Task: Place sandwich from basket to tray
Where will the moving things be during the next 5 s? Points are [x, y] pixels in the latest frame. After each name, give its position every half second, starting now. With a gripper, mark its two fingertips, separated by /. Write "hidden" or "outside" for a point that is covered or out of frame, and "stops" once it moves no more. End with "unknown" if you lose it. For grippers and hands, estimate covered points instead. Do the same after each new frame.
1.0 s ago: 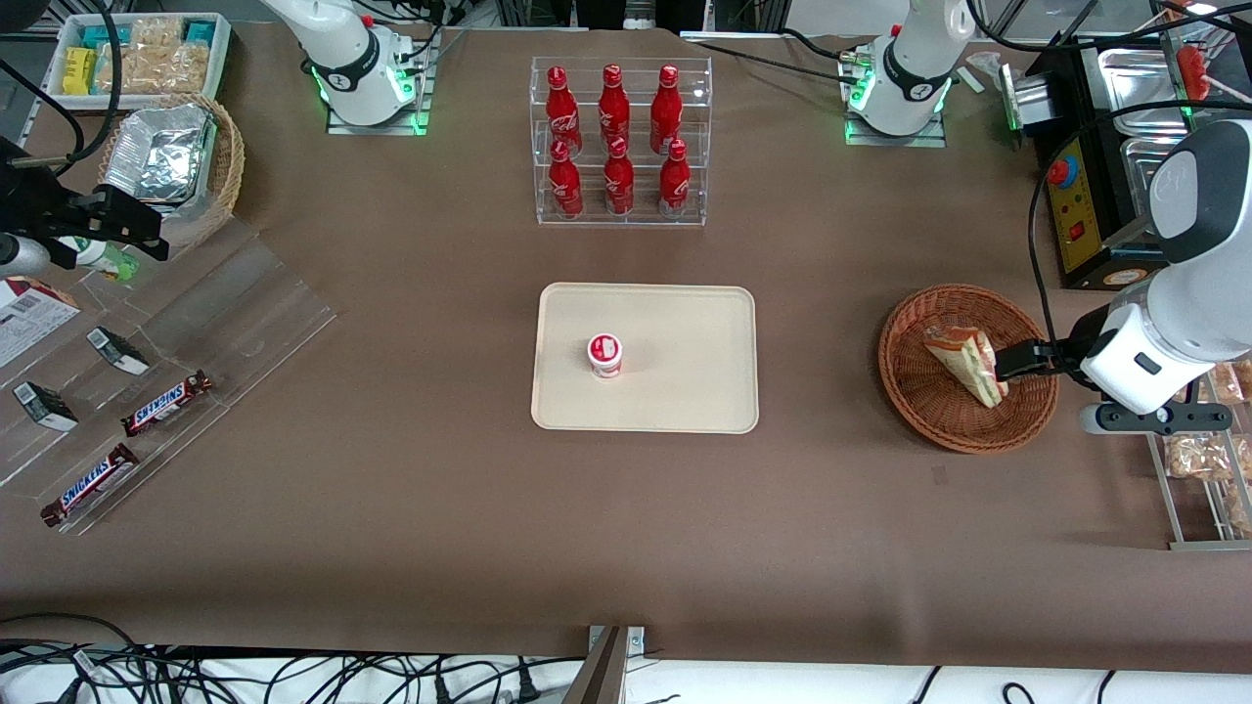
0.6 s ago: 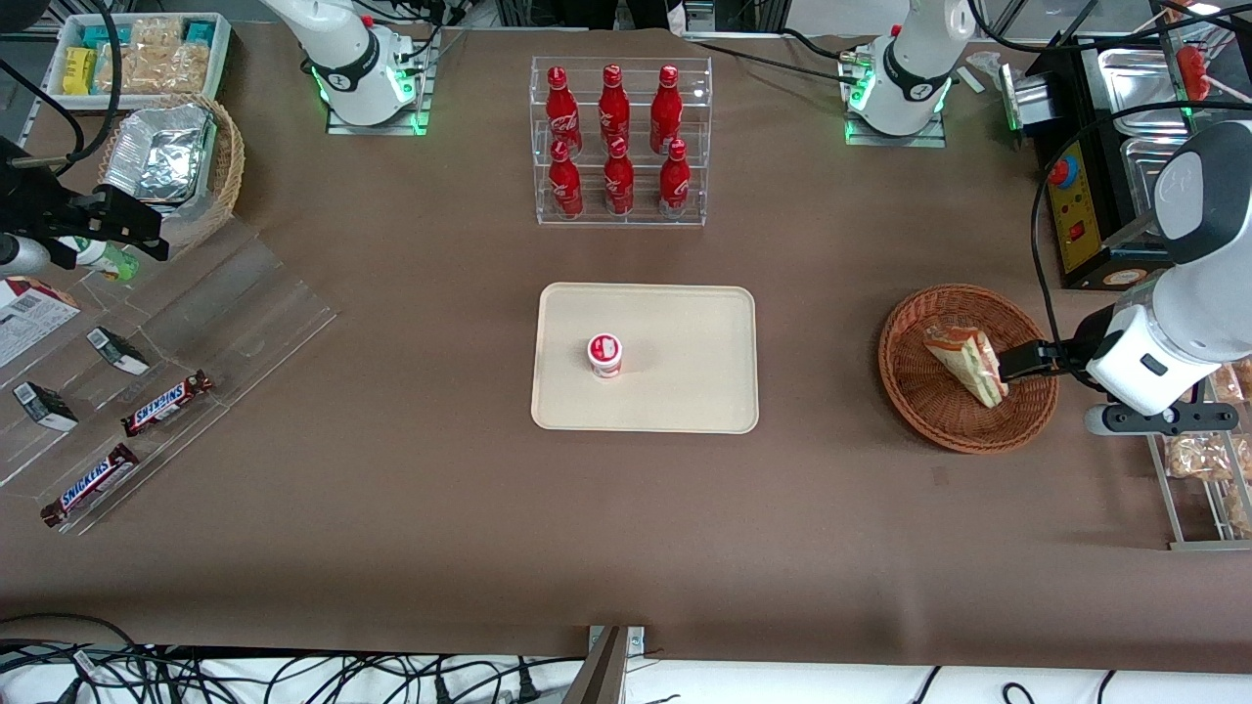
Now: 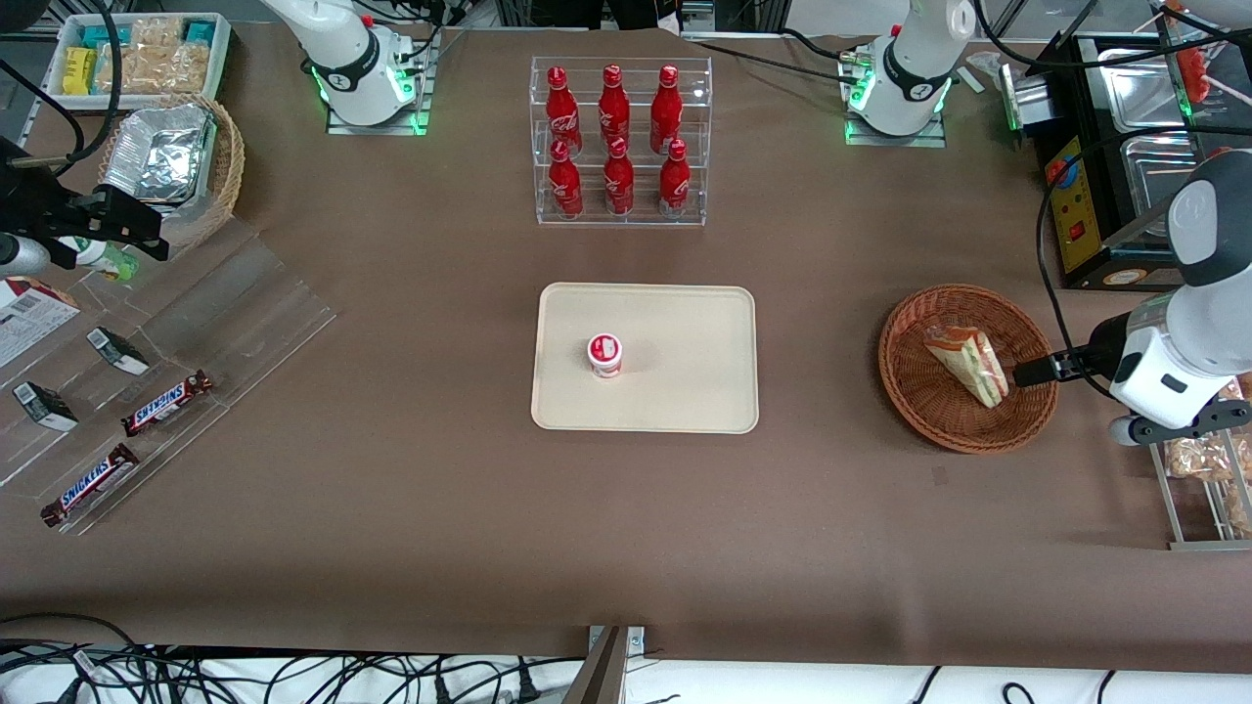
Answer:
wrapped triangular sandwich: [966, 364] [966, 364] [966, 364] [966, 364] [966, 364] [966, 364] [966, 364] [988, 366] [980, 369] [888, 364] [784, 355]
gripper: [1019, 379]/[1083, 365] [989, 387]/[1039, 358] [969, 365]/[1014, 335] [958, 358]/[1001, 326] [954, 359]/[997, 326] [944, 359]/[979, 332] [948, 355]/[967, 339] [970, 351]/[992, 337] [960, 344]/[986, 333] [868, 327]/[897, 321] [748, 313]/[775, 312]

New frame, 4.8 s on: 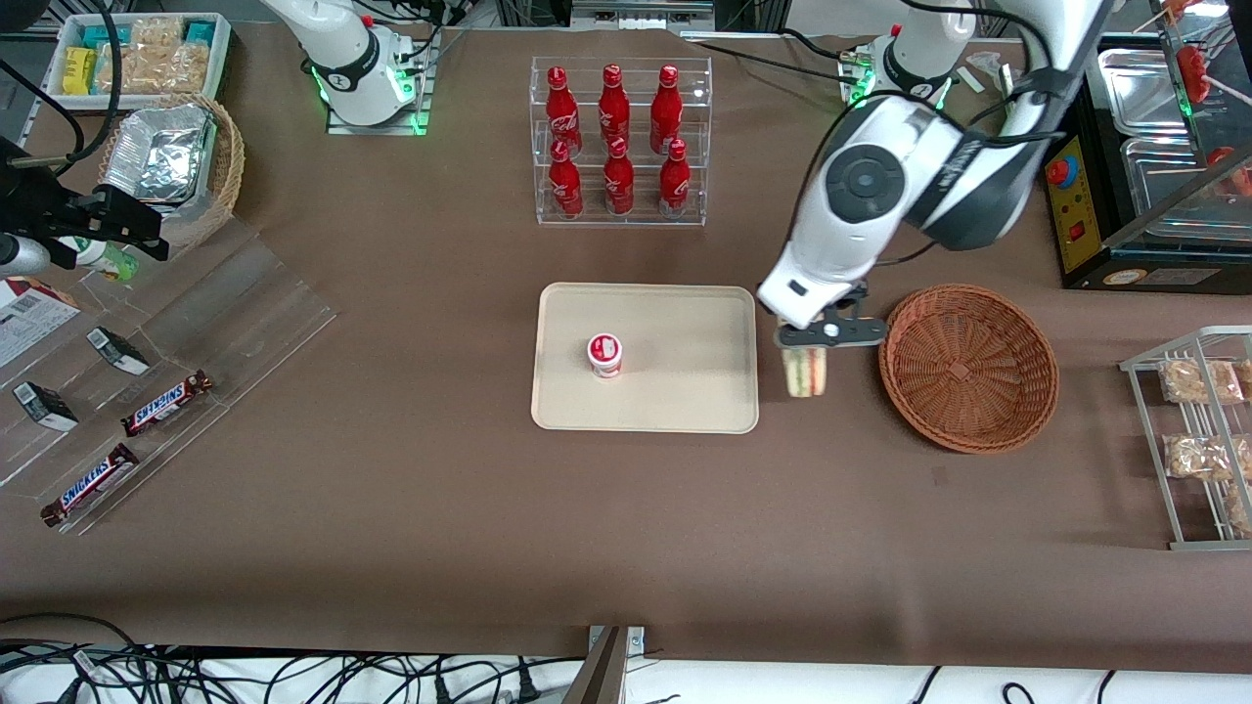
wrapped triangular sandwich: [804, 356] [741, 352] [710, 357] [702, 362] stops
gripper: [780, 315]/[808, 313] [718, 315]/[744, 314] [694, 325]/[719, 325] [688, 331]/[712, 330] [687, 333]/[712, 332] [675, 333]/[722, 331] [679, 346]/[733, 341] [706, 356]/[765, 344] [776, 379]/[840, 365] [852, 395]/[919, 382] [929, 391]/[1000, 391]

